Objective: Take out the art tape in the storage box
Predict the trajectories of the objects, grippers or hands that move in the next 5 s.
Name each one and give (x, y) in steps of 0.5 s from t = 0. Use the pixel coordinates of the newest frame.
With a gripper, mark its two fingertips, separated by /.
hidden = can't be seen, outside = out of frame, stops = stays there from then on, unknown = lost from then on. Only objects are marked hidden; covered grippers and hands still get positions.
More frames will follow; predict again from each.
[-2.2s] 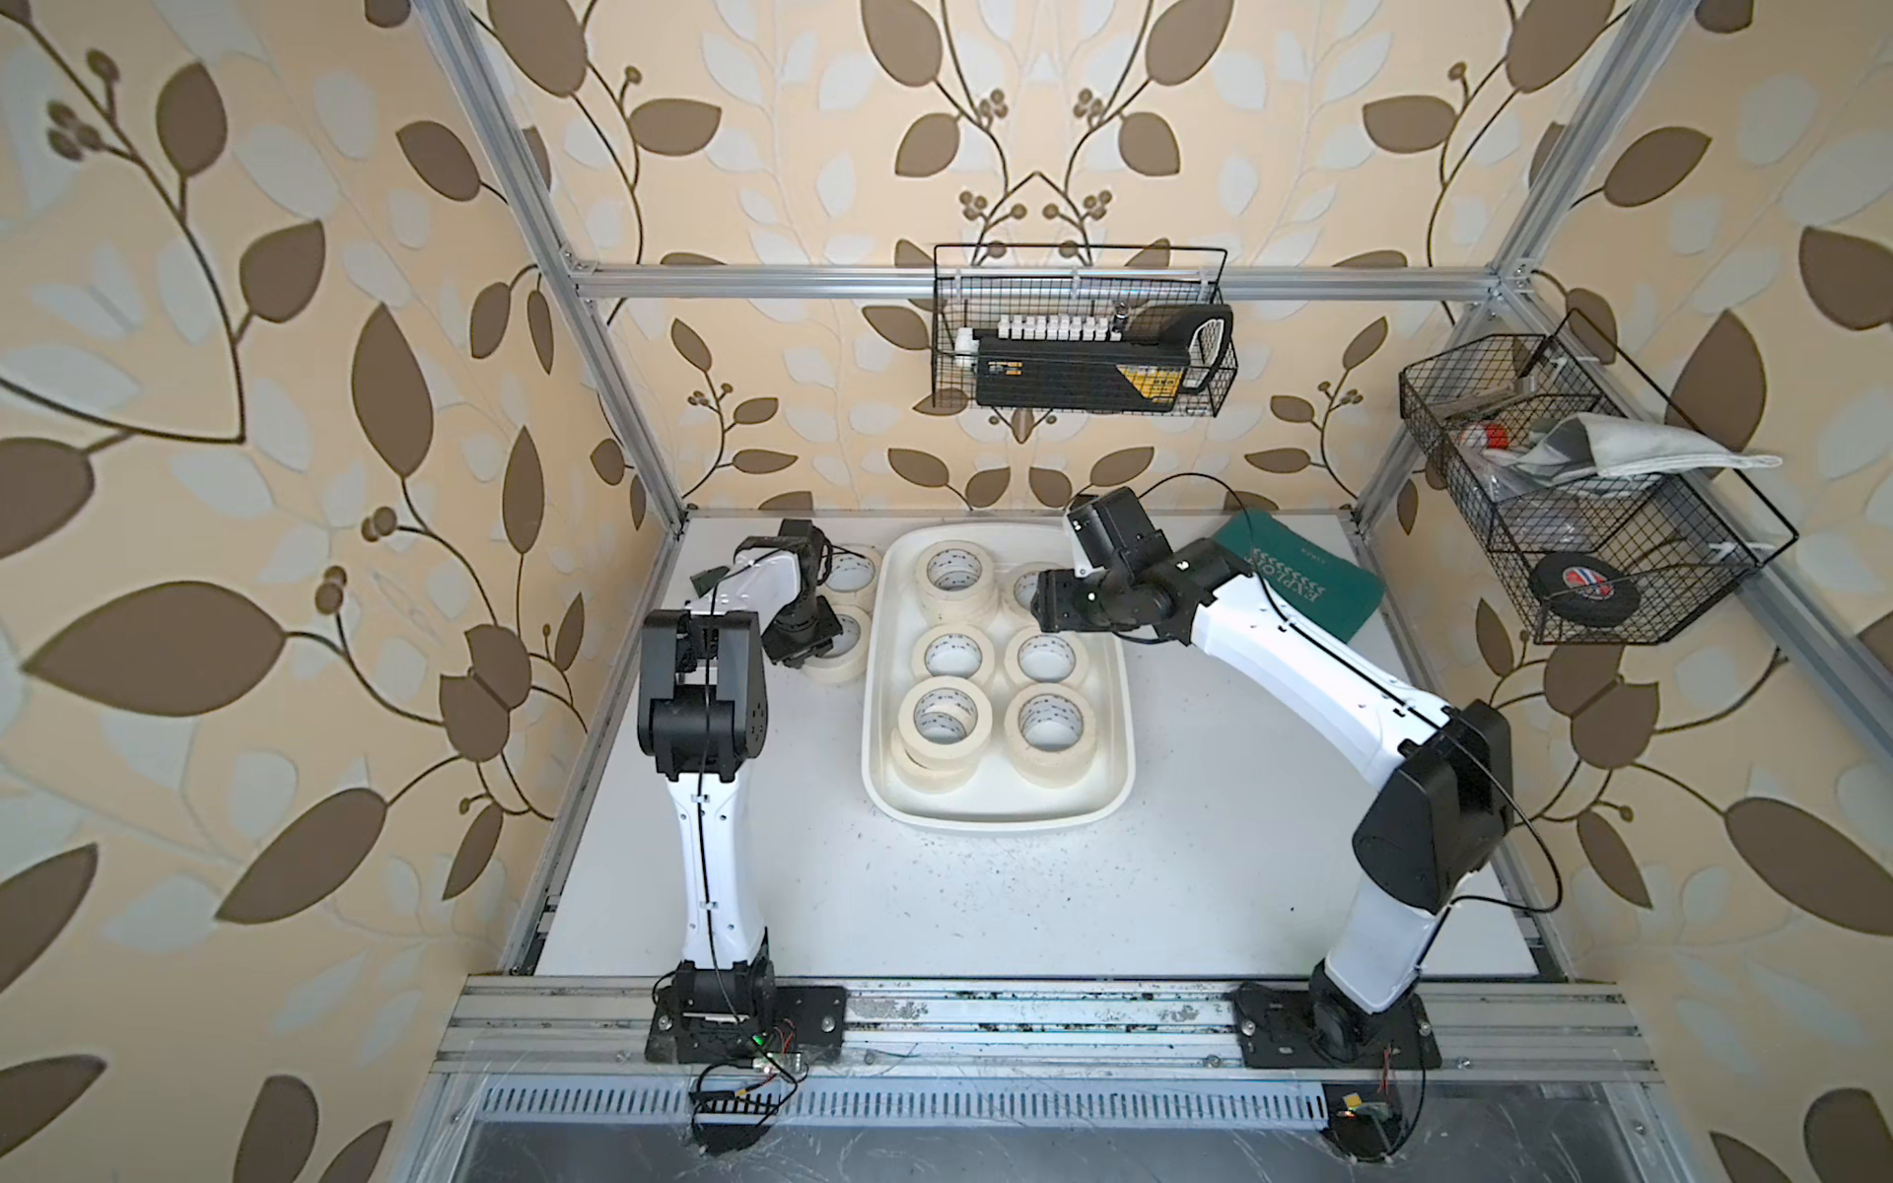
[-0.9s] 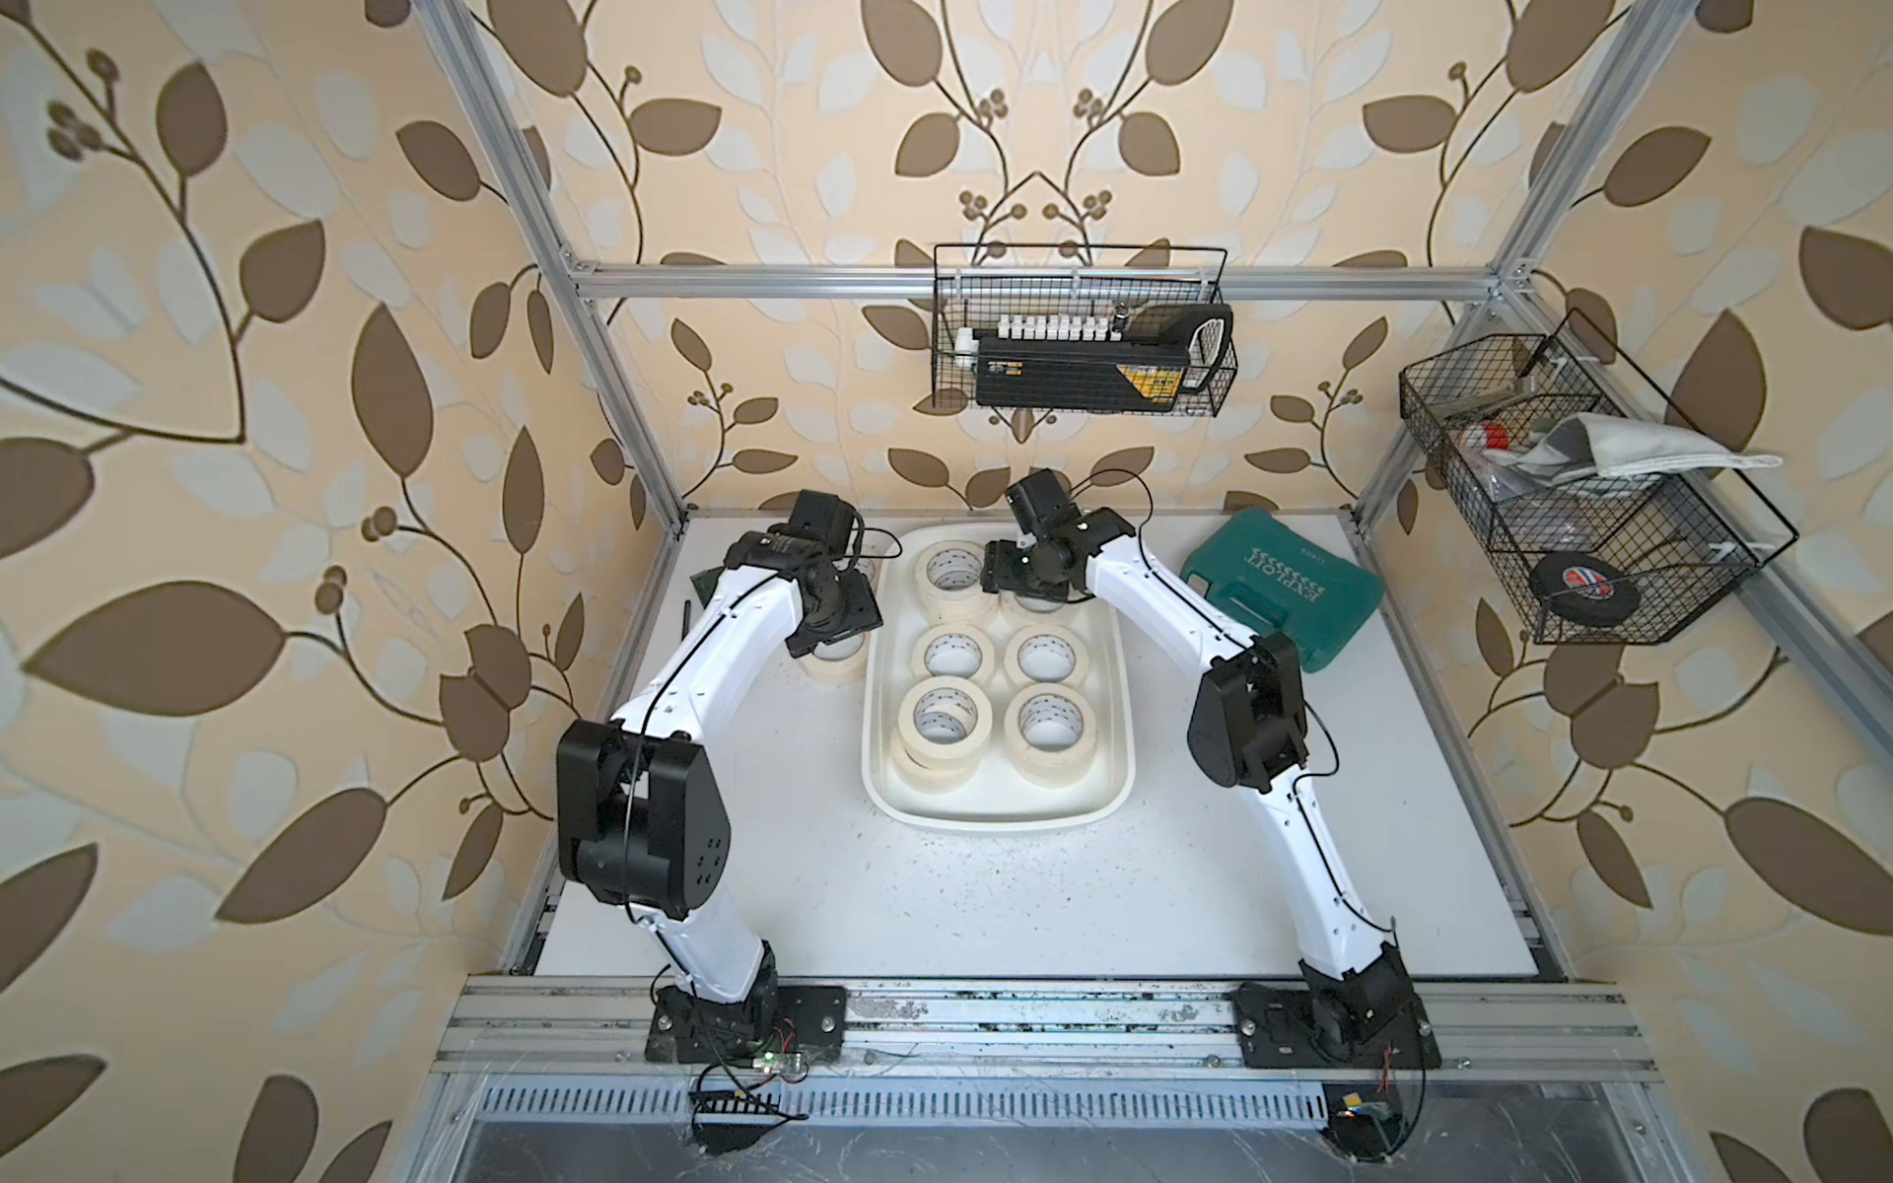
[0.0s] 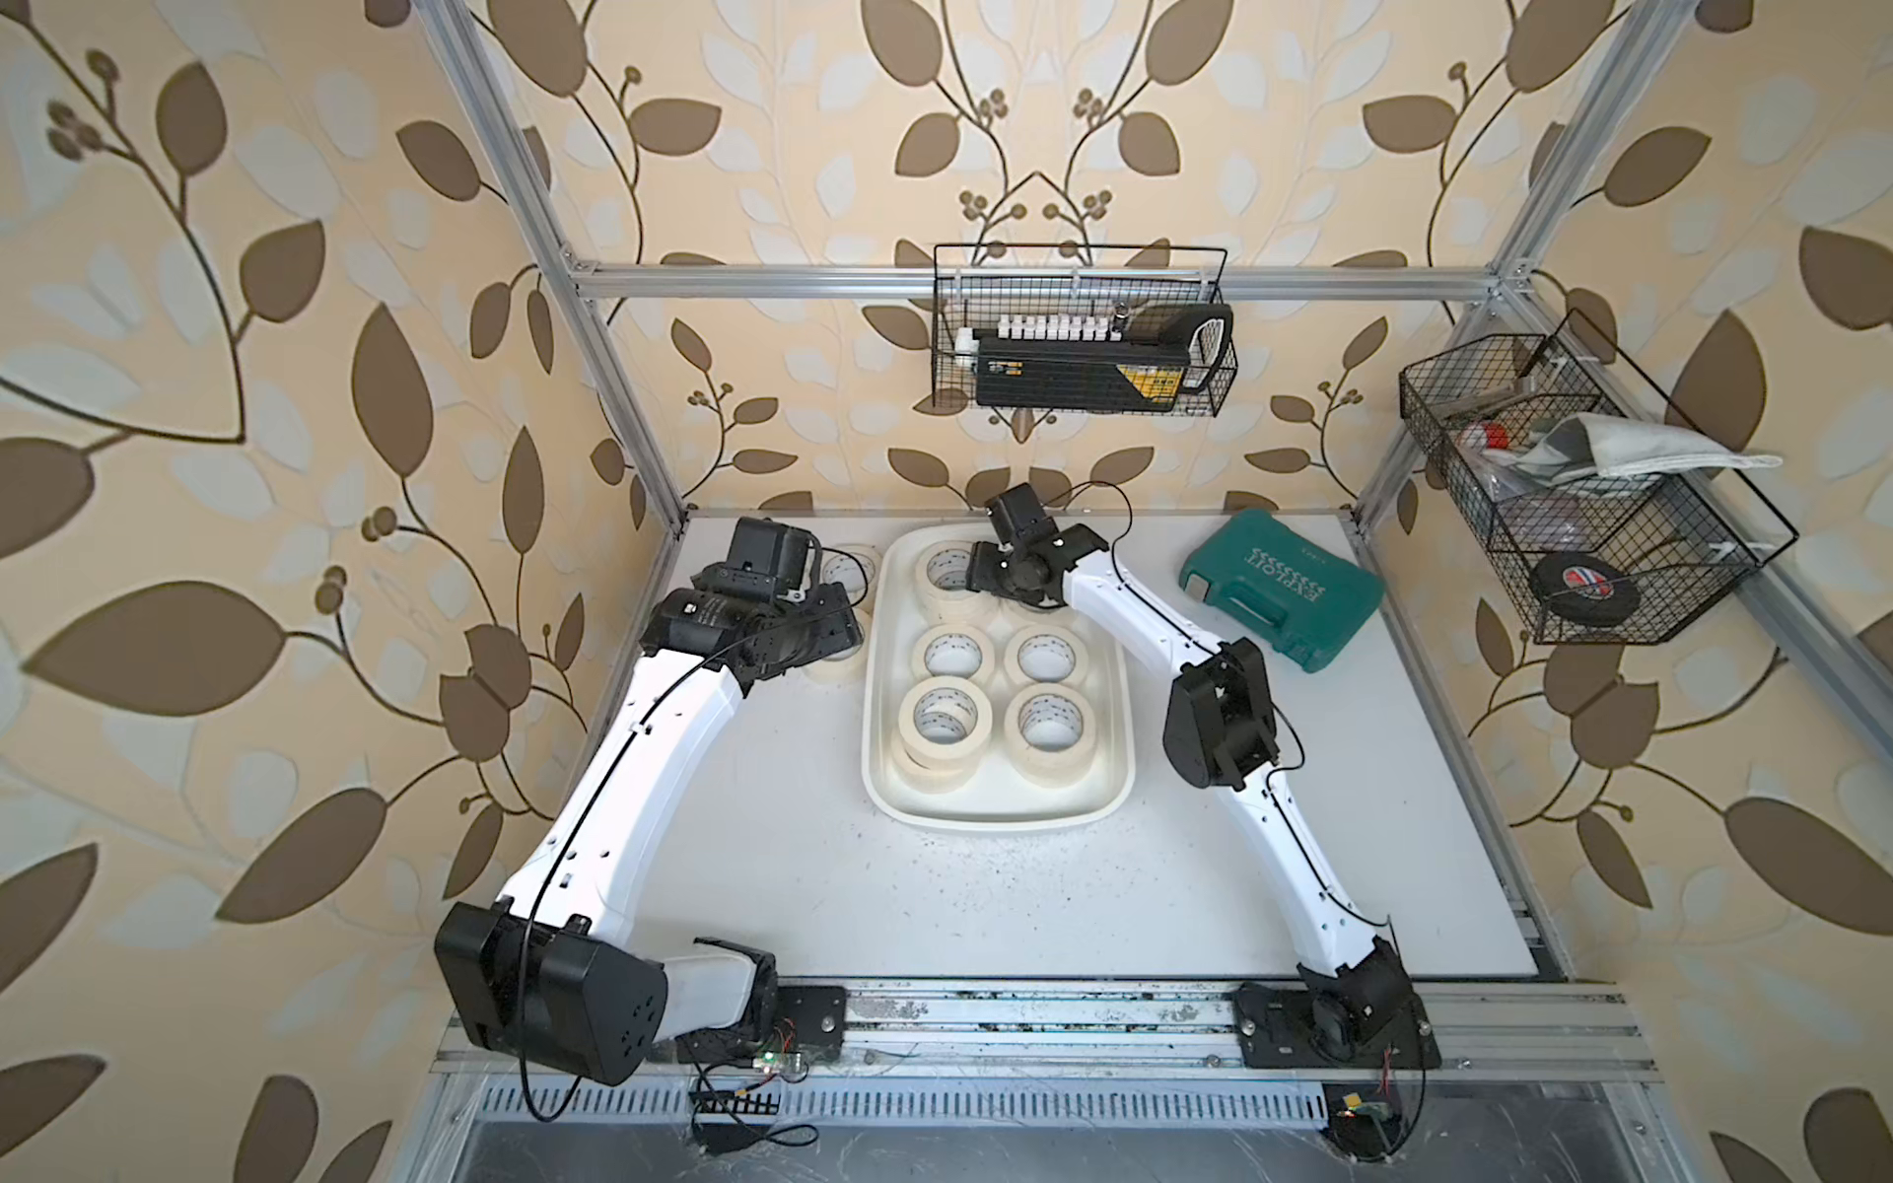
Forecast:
cream masking tape roll: (952, 574) (955, 576) (971, 585) (1003, 571) (1029, 604) (1044, 658) (1045, 678) (1053, 680) (1006, 655) (915, 624) (818, 637)
robot's left gripper: (796, 642)/(850, 621) (792, 644)/(847, 623) (790, 644)/(845, 623) (805, 639)/(861, 621) (893, 608)/(951, 601) (964, 654)/(1019, 654) (986, 663)/(1024, 662) (1010, 668)/(1027, 668) (994, 661)/(1008, 661) (844, 616)/(858, 612) (726, 652)/(738, 643)
robot's right gripper: (971, 572)/(1009, 581) (982, 572)/(997, 576) (1001, 578)/(1012, 581) (1031, 549)/(1042, 551) (1065, 607)/(1077, 607) (1077, 649)/(1088, 649) (1073, 662)/(1084, 661) (1082, 656)/(1094, 656) (1076, 639)/(1117, 638) (1079, 644)/(1123, 644) (1080, 657)/(1126, 657)

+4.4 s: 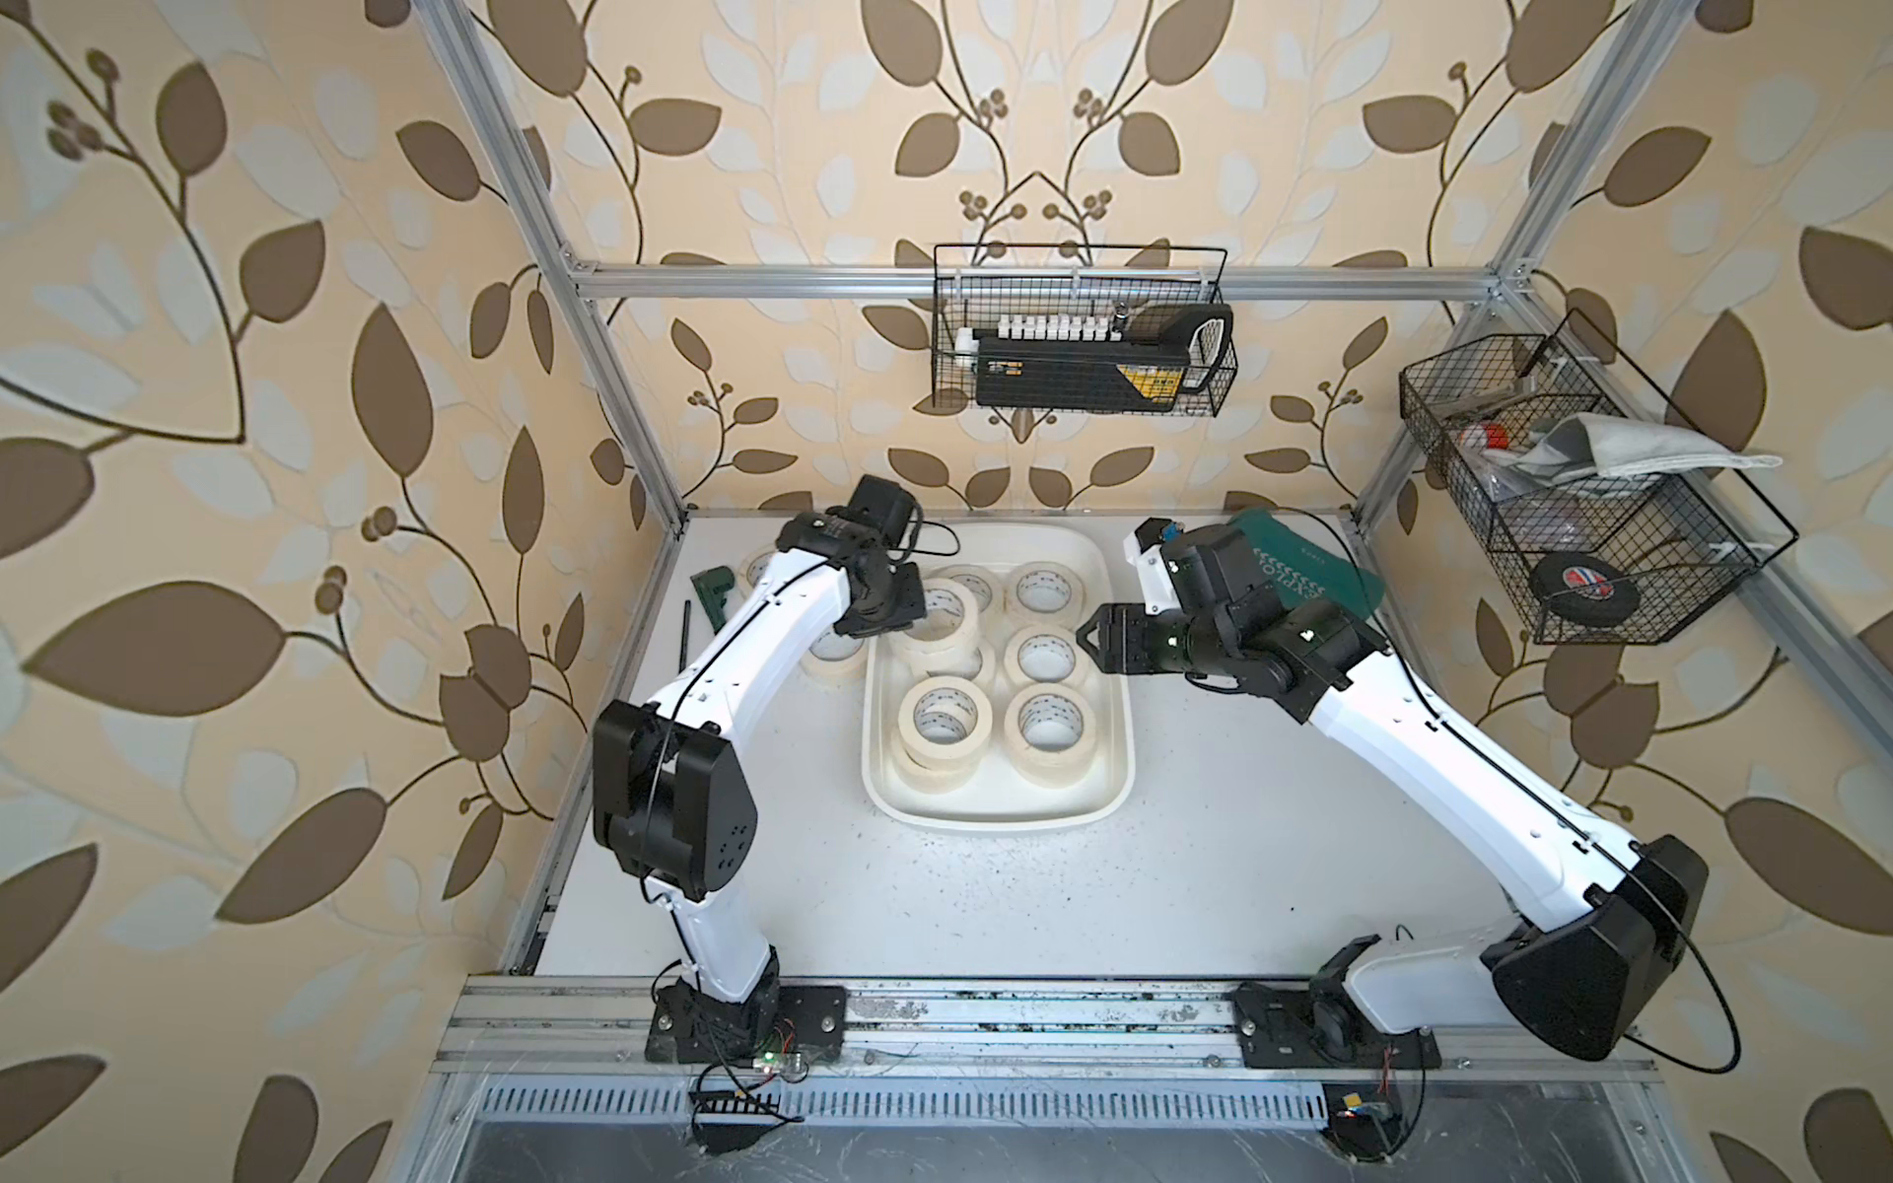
cream masking tape roll: (935, 621) (838, 634) (760, 643) stops
robot's left gripper: (886, 621)/(900, 618) (737, 650)/(749, 642) (723, 665)/(734, 657) (736, 652)/(744, 642) (732, 657)/(739, 647) (717, 662)/(725, 652) (712, 659)/(721, 650) (720, 657)/(731, 647) (722, 660)/(746, 638) (745, 628)/(809, 589) (770, 654)/(839, 616)
robot's right gripper: (1079, 638)/(1124, 637) (1080, 654)/(1124, 654) (1086, 659)/(1131, 659) (1090, 657)/(1135, 658) (1094, 660)/(1139, 662) (1092, 662)/(1137, 663) (1092, 661)/(1137, 663) (1092, 662)/(1136, 663) (1091, 663)/(1136, 665) (1079, 682)/(1124, 681) (1054, 718)/(1099, 706)

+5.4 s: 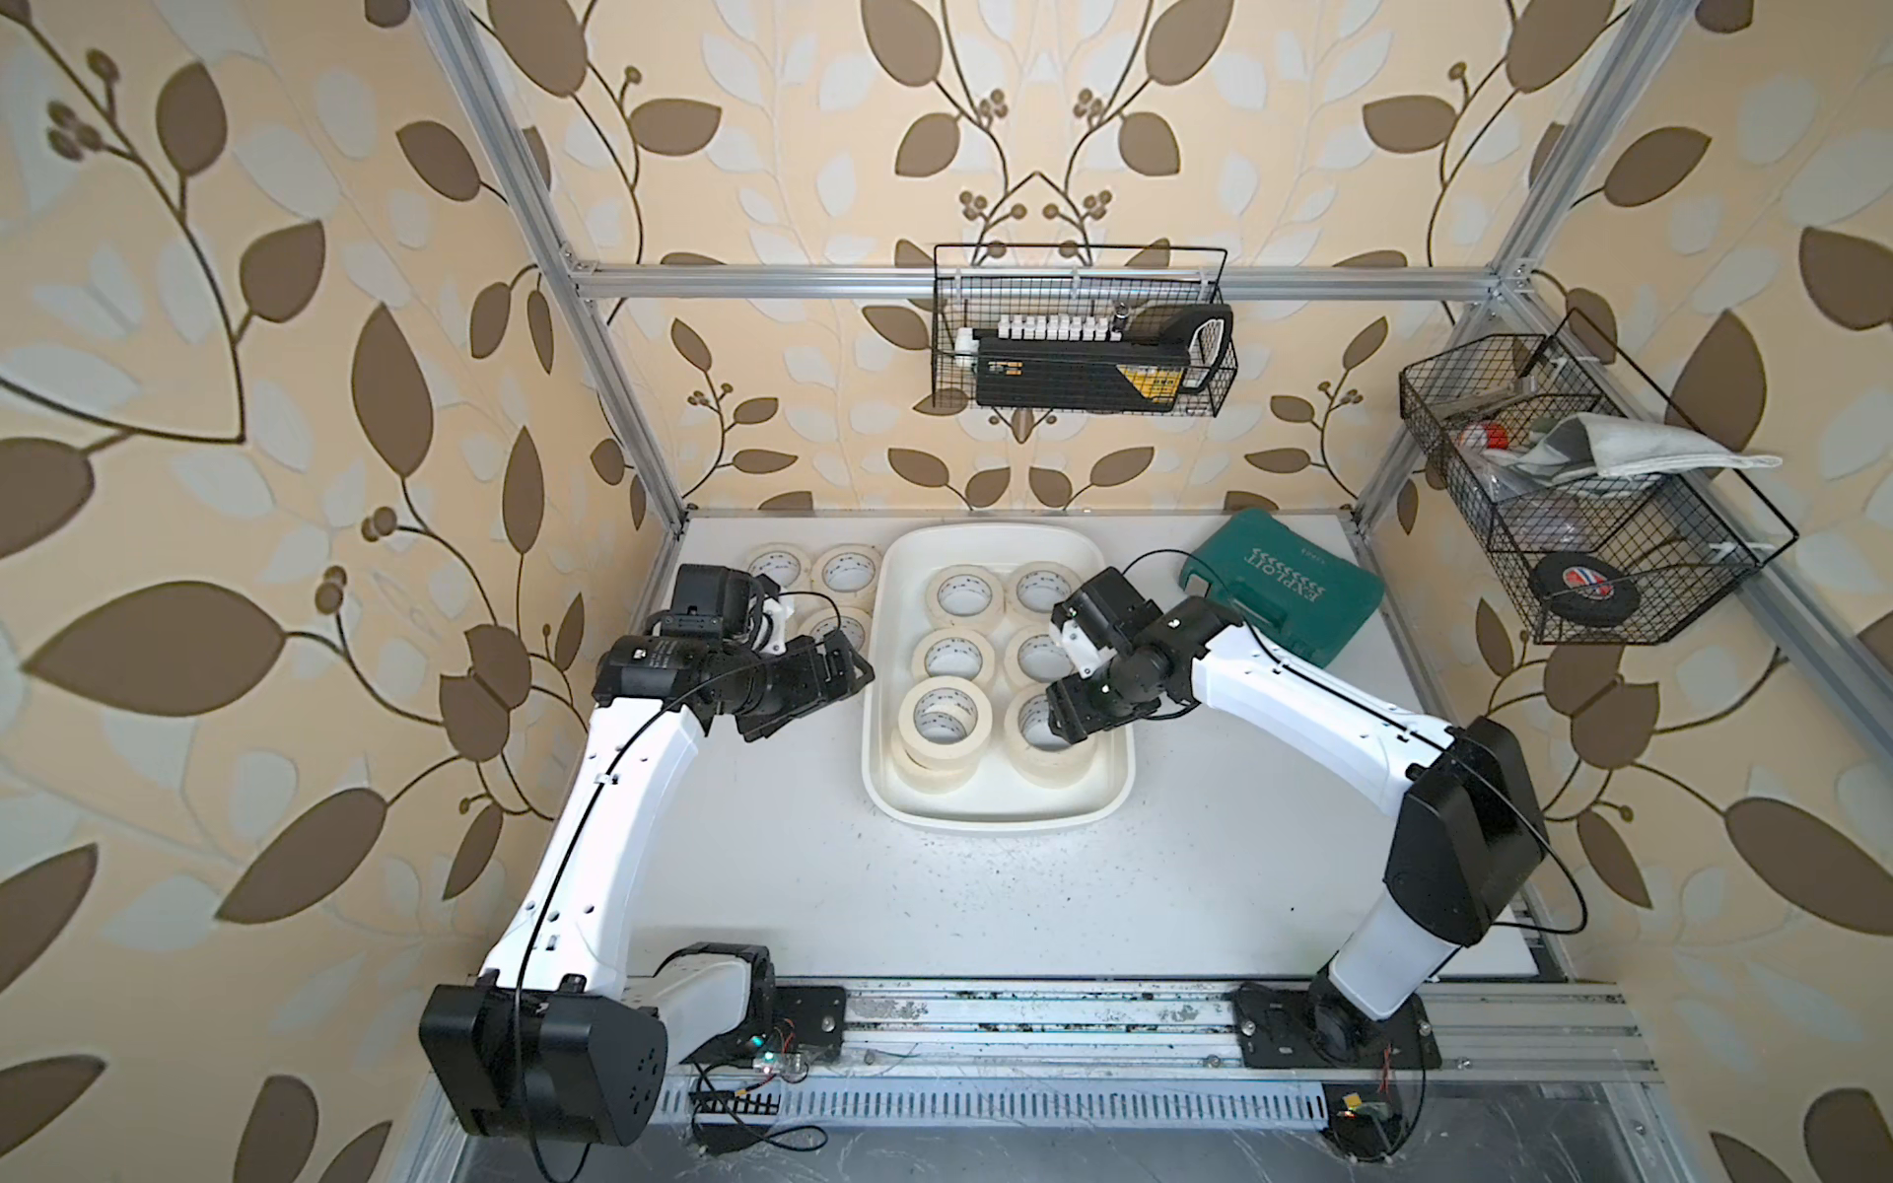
cream masking tape roll: (1050, 725) (1050, 725) (1041, 729) (1038, 733) (1038, 735) (1038, 736) (1041, 736) (1059, 719) (1064, 724) (1065, 725) (975, 690)
robot's left gripper: (804, 706)/(871, 674) (840, 716)/(908, 693) (840, 718)/(910, 697) (852, 706)/(922, 689) (871, 694)/(944, 684) (878, 697)/(951, 690) (894, 705)/(968, 705) (945, 691)/(1023, 706) (981, 686)/(1046, 703) (1021, 694)/(1037, 698) (1005, 692)/(1020, 696)
robot's right gripper: (1053, 728)/(1098, 712) (1057, 725)/(1098, 711) (1068, 724)/(1087, 717) (1075, 708)/(1077, 707) (1061, 694)/(1092, 685) (1057, 728)/(1089, 718) (1069, 727)/(1081, 723) (1088, 699)/(1102, 695) (1093, 705)/(1106, 700) (1091, 701)/(1105, 696) (1075, 688)/(1123, 673)

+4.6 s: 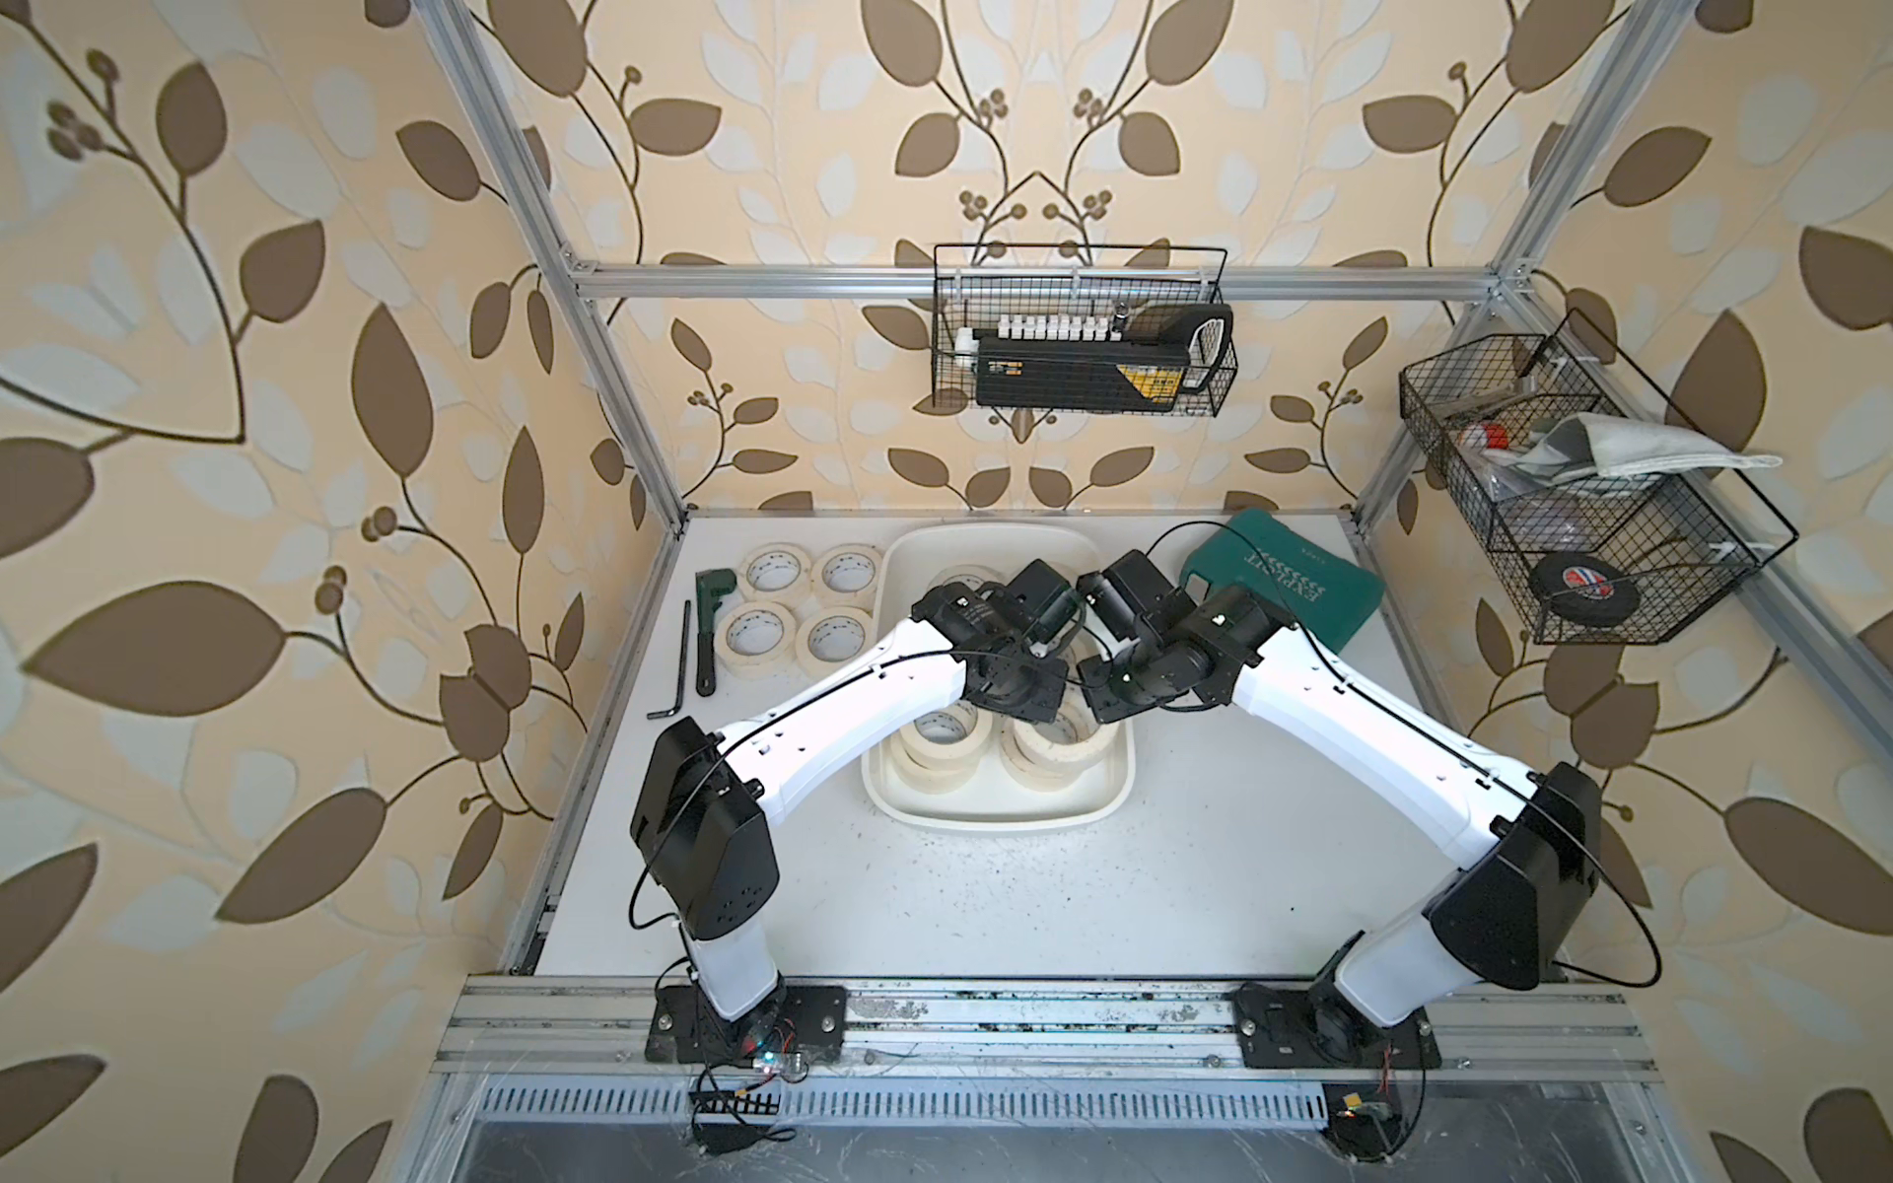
cream masking tape roll: (1065, 725) (953, 682) (843, 658) (771, 697) (755, 712) stops
cream masking tape roll: (943, 719) (943, 719) (943, 719) (943, 719) (943, 719) (943, 719) (943, 719) (943, 719) (944, 717) (947, 701) (948, 658)
robot's left gripper: (1022, 696)/(1036, 700) (989, 687)/(1003, 691) (785, 668)/(799, 661) (723, 738)/(734, 727) (719, 749)/(728, 738) (719, 750)/(728, 739) (709, 754)/(734, 726) (687, 751)/(738, 694) (697, 713)/(759, 657) (752, 675)/(827, 637) (849, 667)/(926, 657)
robot's right gripper: (1090, 699)/(1106, 693) (1077, 682)/(1125, 668) (1081, 688)/(1129, 673) (1076, 697)/(1123, 683) (1071, 698)/(1118, 684) (1037, 715)/(1082, 705) (974, 709)/(1019, 698) (960, 707)/(1006, 695) (970, 711)/(987, 706) (975, 686)/(987, 681) (980, 638)/(993, 633)

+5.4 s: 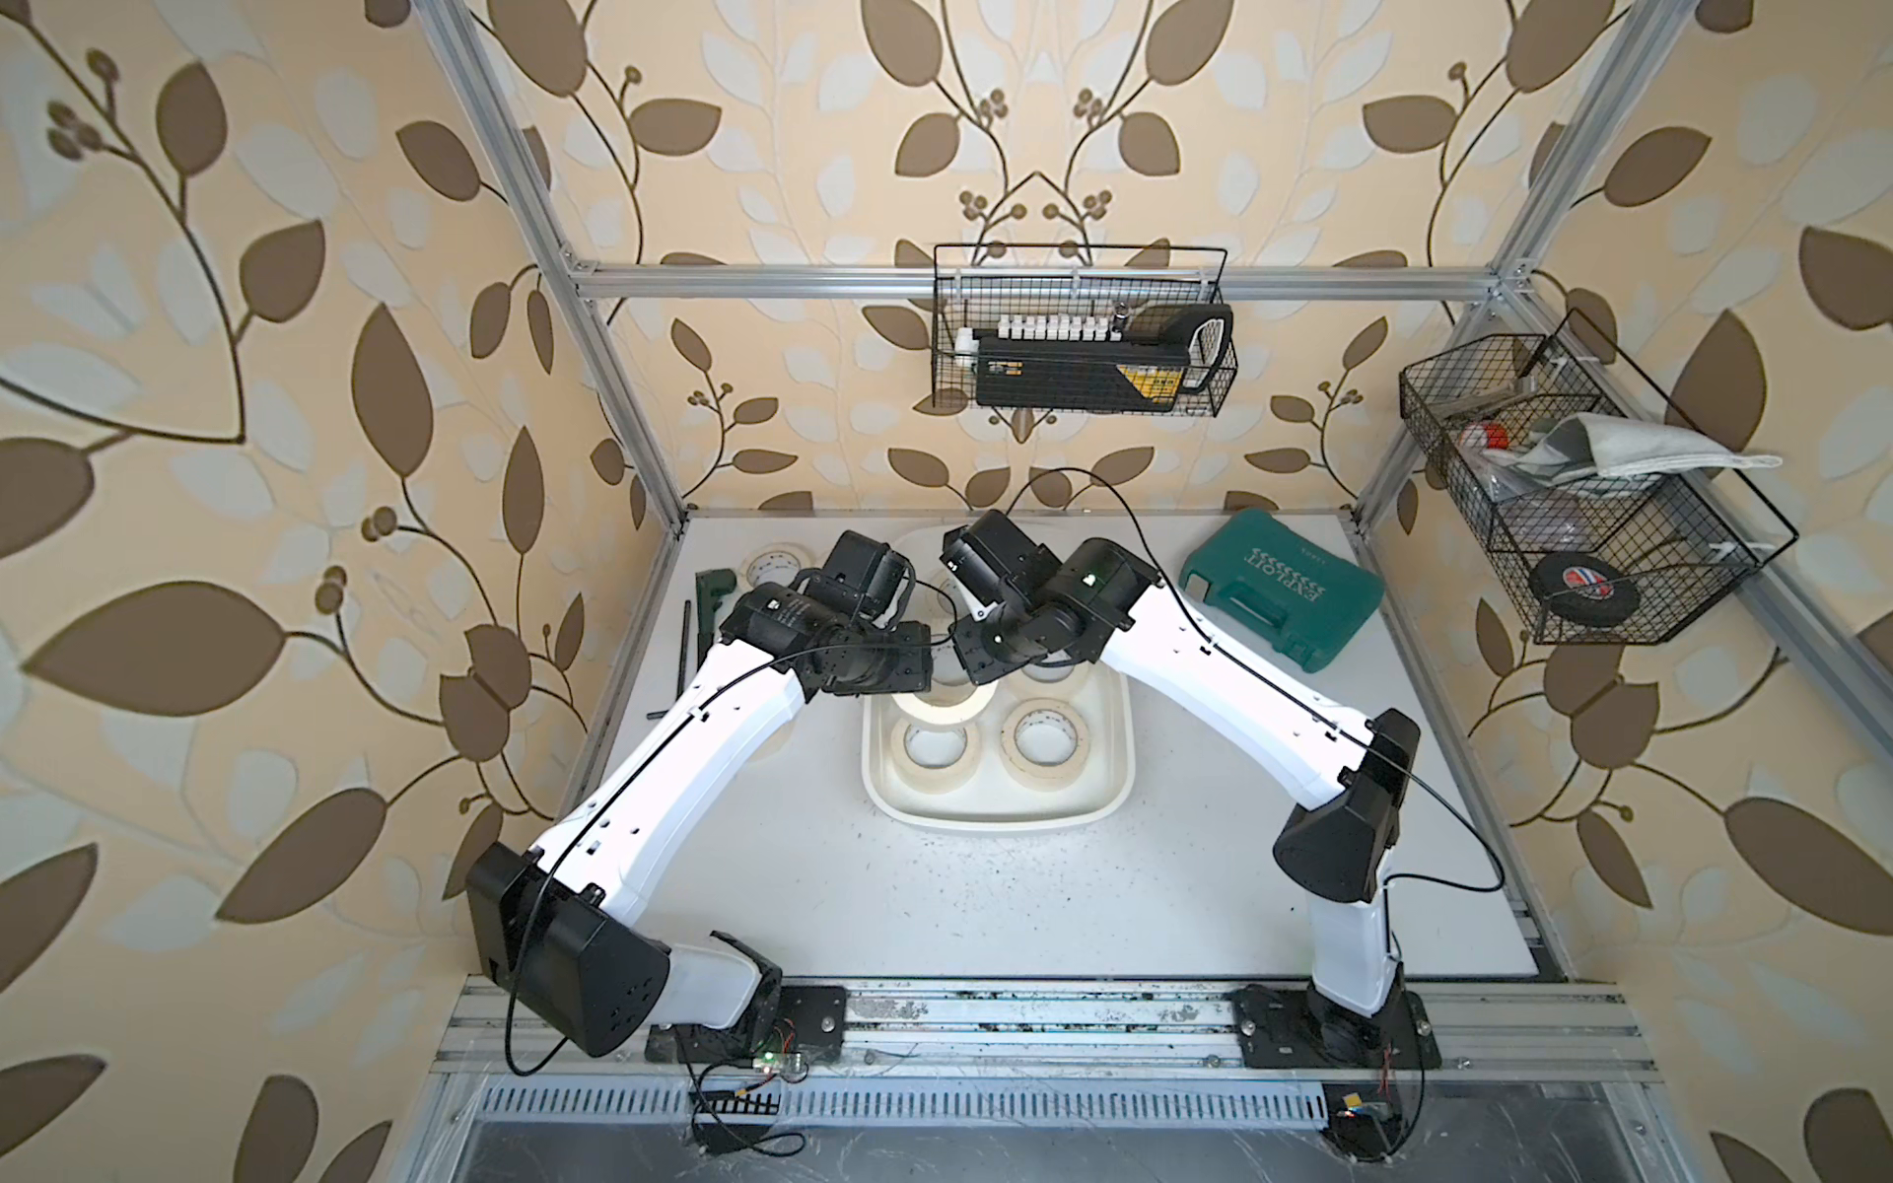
cream masking tape roll: (943, 674) (935, 674) (899, 662) (790, 662) (805, 686) (819, 709) (825, 719) stops
robot's left gripper: (881, 669)/(929, 667) (885, 671)/(906, 670) (852, 671)/(871, 667) (744, 694)/(761, 684) (769, 732)/(784, 723) (793, 741)/(807, 733) (795, 747)/(809, 739) (785, 752)/(818, 733) (755, 726)/(824, 690) (756, 707)/(831, 669) (789, 706)/(866, 675)
robot's right gripper: (971, 653)/(984, 647) (958, 652)/(982, 642) (953, 667)/(997, 647) (993, 673)/(1038, 655) (1013, 683)/(1057, 668) (1021, 689)/(1066, 675) (1022, 690)/(1067, 677) (1027, 691)/(1072, 679) (1038, 701)/(1084, 688) (1062, 711)/(1107, 699) (1058, 735)/(1100, 722)

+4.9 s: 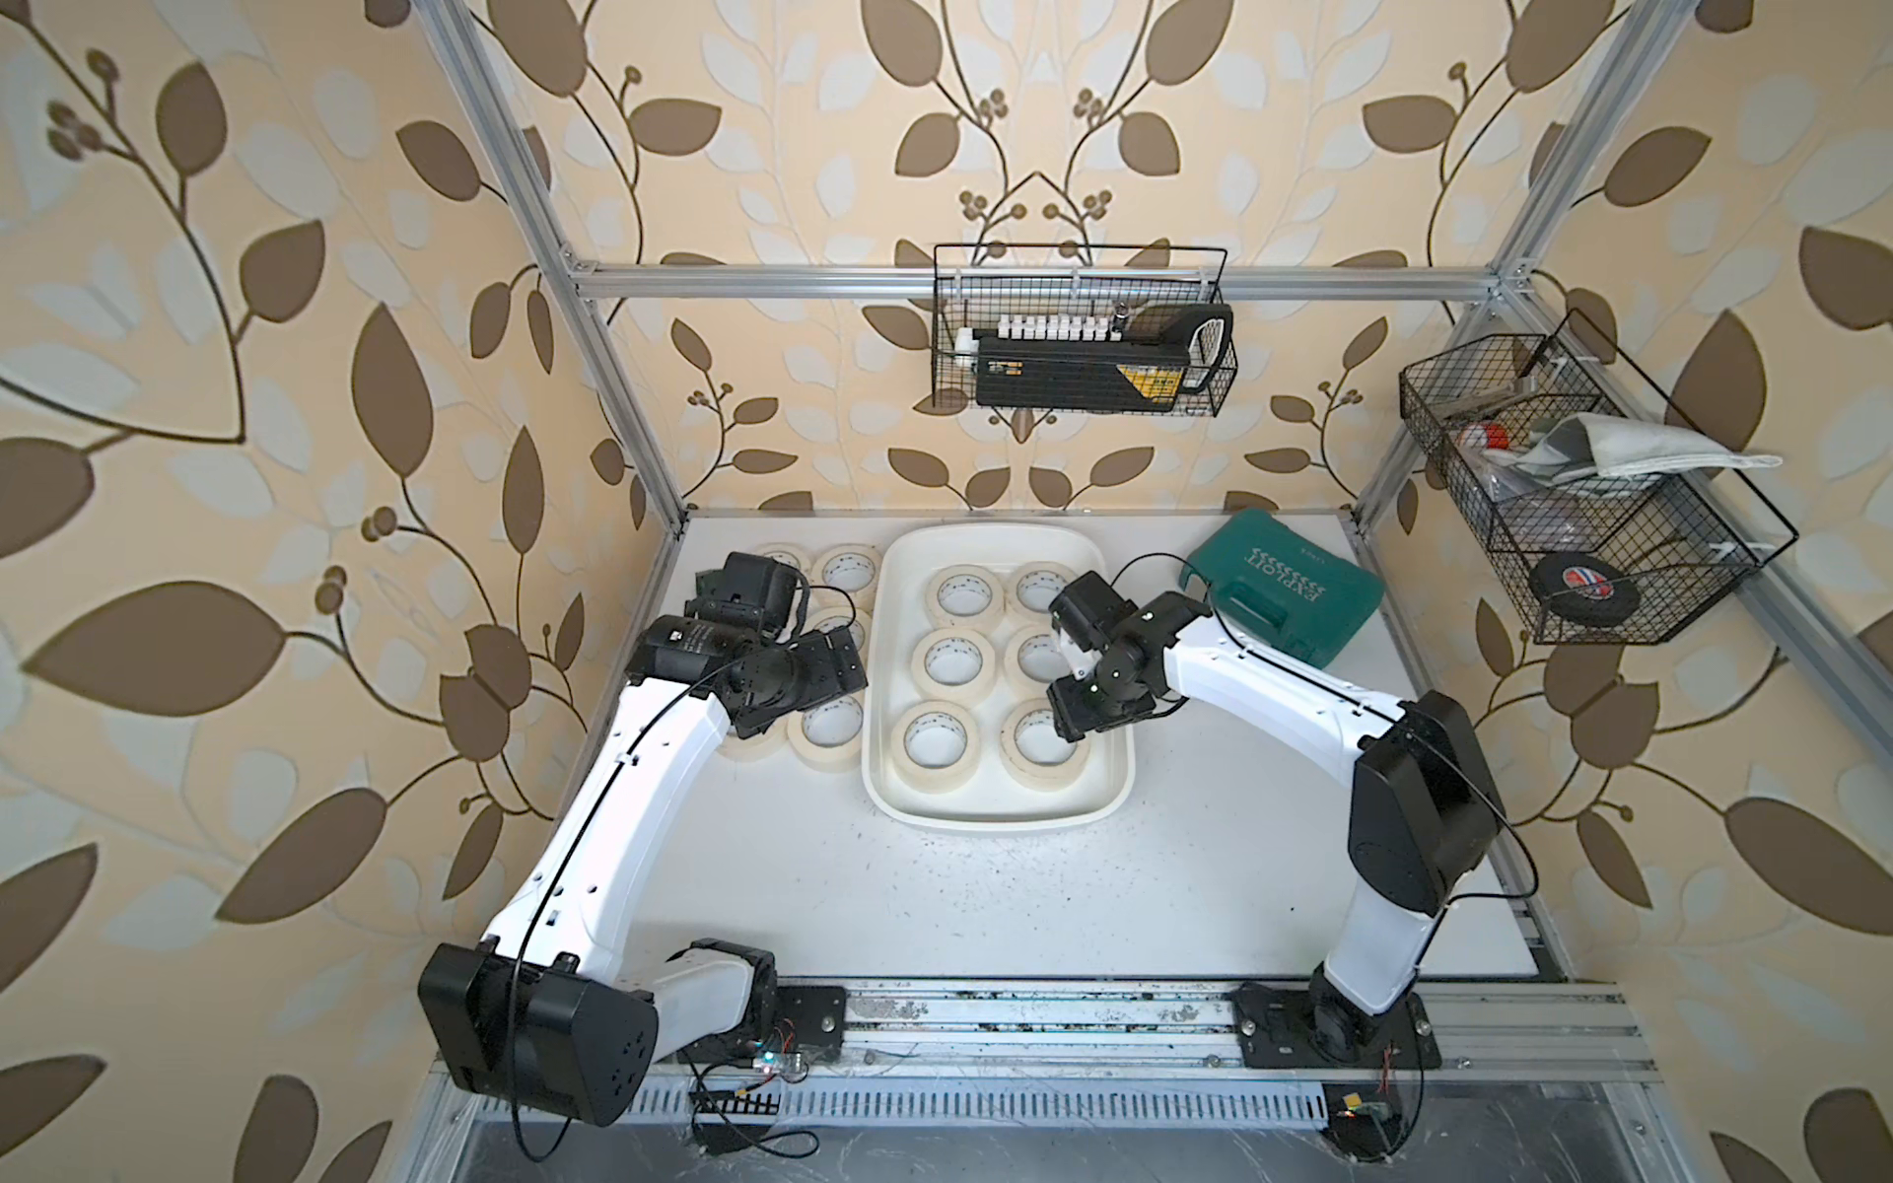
cream masking tape roll: (1044, 739) (1044, 739) (1044, 739) (1041, 739) (1048, 710) (1052, 705) (1053, 710) (1029, 713) (890, 698) (829, 763) (787, 816)
robot's left gripper: (783, 705)/(859, 673) (806, 705)/(883, 678) (821, 701)/(897, 676) (836, 703)/(913, 683) (889, 682)/(970, 676) (953, 689)/(1030, 698) (993, 695)/(1017, 698) (978, 701)/(996, 703) (841, 713)/(859, 708) (783, 784)/(800, 775) (740, 861)/(753, 846)
robot's right gripper: (1059, 730)/(1102, 717) (1062, 734)/(1095, 724) (1059, 733)/(1086, 725) (1070, 728)/(1079, 726) (1078, 684)/(1089, 681) (1079, 691)/(1090, 688) (1077, 692)/(1088, 688) (1065, 681)/(1103, 671) (1076, 670)/(1121, 659) stops

